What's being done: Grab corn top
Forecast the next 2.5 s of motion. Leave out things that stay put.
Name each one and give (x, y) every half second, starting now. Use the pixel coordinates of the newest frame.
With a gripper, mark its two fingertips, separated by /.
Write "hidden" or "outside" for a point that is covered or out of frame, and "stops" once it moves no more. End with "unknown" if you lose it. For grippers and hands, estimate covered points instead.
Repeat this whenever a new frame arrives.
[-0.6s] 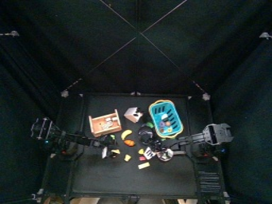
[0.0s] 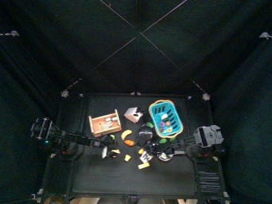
robot's right gripper: (141, 159)/(144, 156) (142, 155)/(144, 152) (144, 152)/(146, 149) (142, 152)/(145, 146) (140, 155)/(144, 147) (139, 153)/(144, 145)

